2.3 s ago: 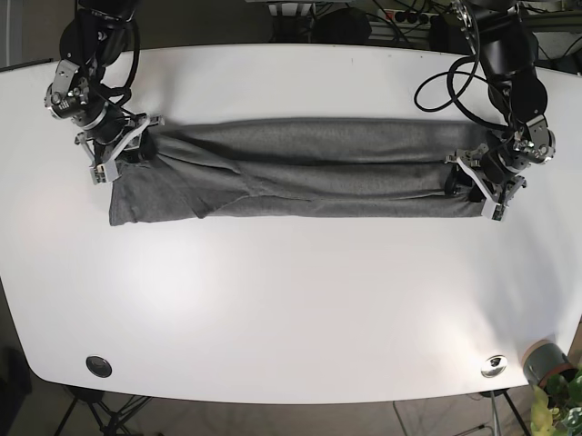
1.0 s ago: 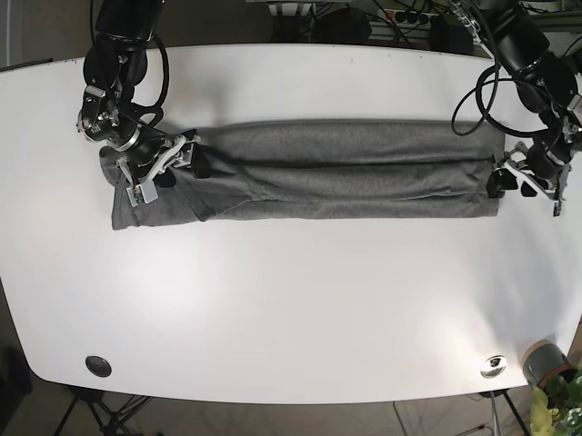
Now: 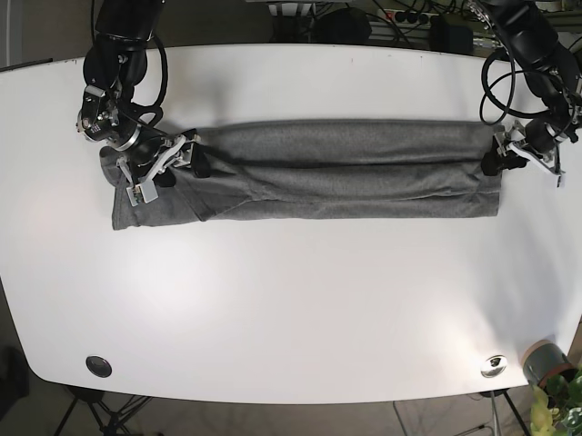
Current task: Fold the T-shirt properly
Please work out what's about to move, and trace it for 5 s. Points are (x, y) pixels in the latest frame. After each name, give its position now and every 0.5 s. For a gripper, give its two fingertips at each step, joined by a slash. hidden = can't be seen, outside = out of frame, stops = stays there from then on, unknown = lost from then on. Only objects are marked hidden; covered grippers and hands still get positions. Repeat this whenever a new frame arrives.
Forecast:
gray T-shirt: (304, 171) (304, 171) (303, 174) (279, 177) (260, 178) (256, 178) stops
robot's left gripper: (512, 166)/(489, 172) (485, 179)/(466, 180) (477, 174)/(474, 174) (414, 205)/(411, 202) (342, 204)/(338, 202) (325, 197)/(312, 190) (297, 191)/(277, 175) (280, 192)/(261, 170) (366, 222)/(342, 209) (394, 203)/(373, 193) (388, 205)/(367, 195)
robot's right gripper: (203, 176)/(172, 181) (203, 176)/(172, 181) (203, 176)/(172, 181) (203, 176)/(172, 181) (203, 176)/(172, 181) (204, 176)/(173, 181) (204, 175)/(173, 181) (204, 175)/(173, 181) (193, 188)/(160, 196) (118, 217)/(89, 210) (114, 192)/(93, 180)

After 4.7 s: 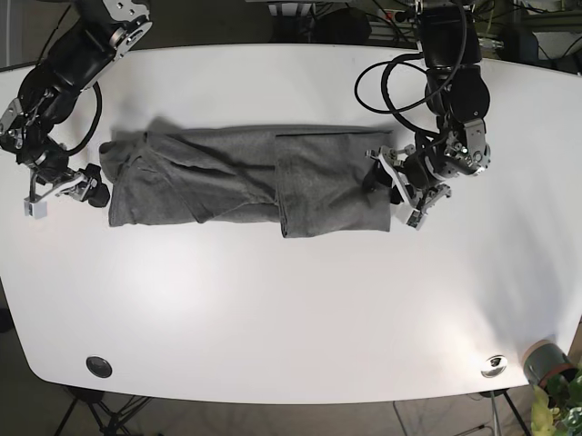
gray T-shirt: (253, 179) (255, 182) (255, 182) (248, 183) (235, 185) (222, 187) (238, 189) (242, 188) (248, 187) (275, 189) (280, 190)
robot's left gripper: (390, 202)/(369, 193) (393, 205)/(373, 195) (393, 202)/(372, 192) (392, 202)/(372, 192) (346, 202)/(327, 191) (304, 202)/(285, 193) (302, 201)/(284, 192) (308, 201)/(289, 192) (309, 204)/(291, 195) (366, 245)/(344, 234) (380, 248)/(357, 232)
robot's right gripper: (104, 205)/(80, 194) (125, 192)/(104, 181) (147, 197)/(126, 187) (126, 184)/(124, 183) (97, 195)/(94, 195) (154, 204)/(151, 205) (235, 217)/(232, 218) (281, 205)/(275, 207) (299, 197)/(267, 213) (259, 206)/(226, 220) (231, 225)/(218, 229)

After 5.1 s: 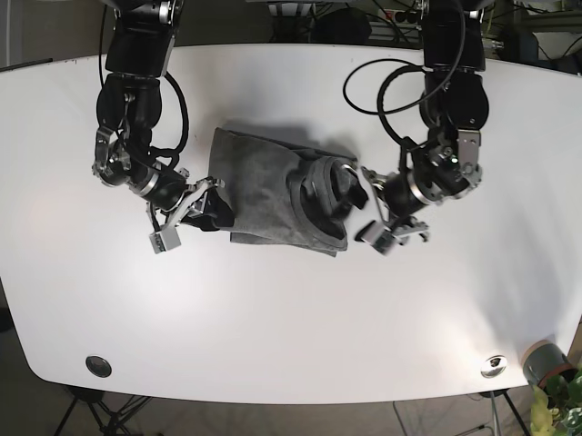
gray T-shirt: (281, 191) (280, 193) (282, 201) (282, 204) (284, 208) (295, 211) (294, 213) (294, 213) (303, 214) (348, 220) (394, 226)
robot's left gripper: (355, 235)/(334, 217) (333, 195)/(315, 178) (350, 214)/(332, 200) (330, 238)/(314, 222) (327, 259)/(311, 243) (336, 298)/(320, 280) (351, 304)/(321, 287) (336, 259)/(289, 248) (325, 222)/(282, 214) (334, 216)/(294, 204) (432, 214)/(393, 207)
robot's right gripper: (228, 227)/(217, 229) (230, 223)/(218, 225) (222, 221)/(211, 223) (222, 206)/(211, 208) (251, 176)/(239, 180) (265, 177)/(252, 181) (241, 197)/(228, 201) (213, 190)/(200, 195) (204, 193)/(191, 198) (207, 193)/(194, 198) (207, 197)/(194, 200)

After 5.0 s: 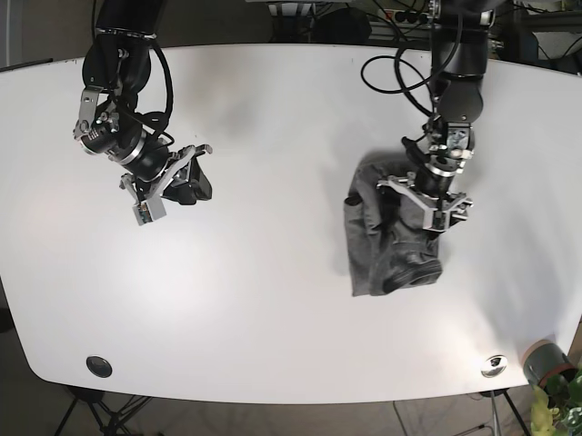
gray T-shirt: (394, 226) (500, 198) (568, 171) (575, 166) stops
dusty pink T-shirt: hidden hidden hidden hidden (128, 321) (195, 247) stops
robot's left gripper: (432, 214)/(393, 207) (541, 195)/(506, 183) outside/(570, 158) outside/(580, 197) (559, 219)/(523, 202) (532, 214)/(494, 196) (521, 210)/(482, 194) (478, 224)/(436, 211) (467, 228)/(423, 220) (460, 221)/(416, 213) (453, 211)/(409, 202)
robot's right gripper: (207, 197)/(194, 200) (216, 196)/(203, 200) (215, 198)/(201, 202) (214, 196)/(200, 201) (212, 192)/(199, 196) (210, 192)/(196, 197) (210, 193)/(196, 198) (241, 205)/(209, 222) (250, 236)/(219, 255) (255, 240)/(226, 257) (255, 240)/(234, 252)

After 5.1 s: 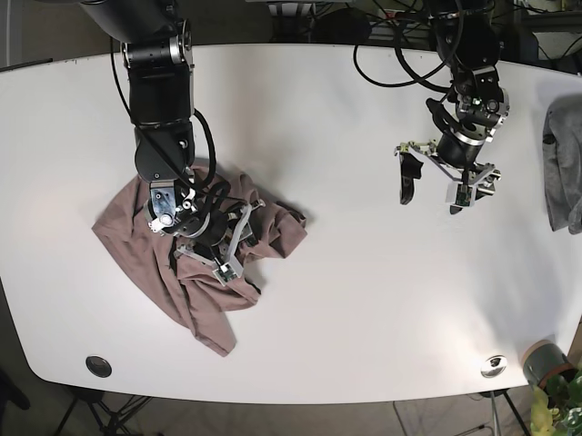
dusty pink T-shirt: (195, 247) (195, 247) (195, 247) (194, 248) (195, 247) (193, 247) (190, 248) (186, 249) (180, 250) (178, 284) (191, 341)
robot's left gripper: (453, 212)/(409, 203) (451, 211)/(408, 202) (447, 207)/(404, 198) (448, 207)/(405, 198) (446, 203)/(404, 194) (446, 203)/(404, 195) (444, 207)/(401, 197) (440, 209)/(397, 199) (434, 209)/(392, 199) (410, 208)/(367, 193) (362, 207)/(320, 188)
robot's right gripper: (252, 242)/(237, 250) (244, 245)/(240, 247) (250, 242)/(229, 253) (236, 245)/(215, 255) (252, 242)/(230, 251) (242, 248)/(224, 256) (240, 247)/(222, 254) (228, 246)/(210, 252) (219, 262)/(216, 263) (205, 363)/(201, 365) outside

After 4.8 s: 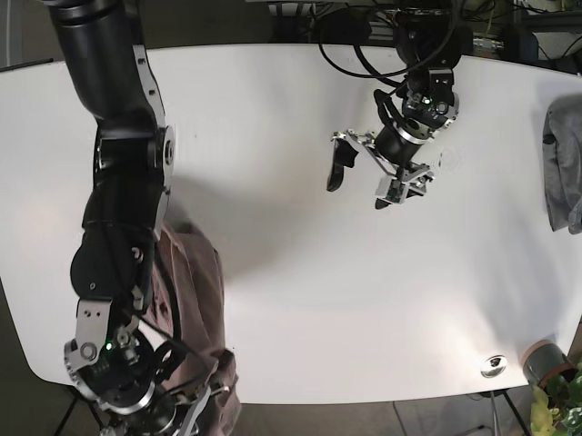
dusty pink T-shirt: (180, 325) (207, 365) (220, 371) (210, 358) (212, 357) (214, 355) (216, 355) (216, 355) (220, 362) (237, 368) (283, 357)
robot's left gripper: (380, 208)/(337, 192) (349, 209)/(307, 188) (362, 250)/(316, 240) (321, 263)/(279, 251) (275, 256)/(236, 237) (265, 265)/(227, 248) (280, 283)/(240, 273) (264, 279)/(241, 272) (252, 276)/(252, 276) (334, 331)/(333, 331) (436, 415)/(435, 415)

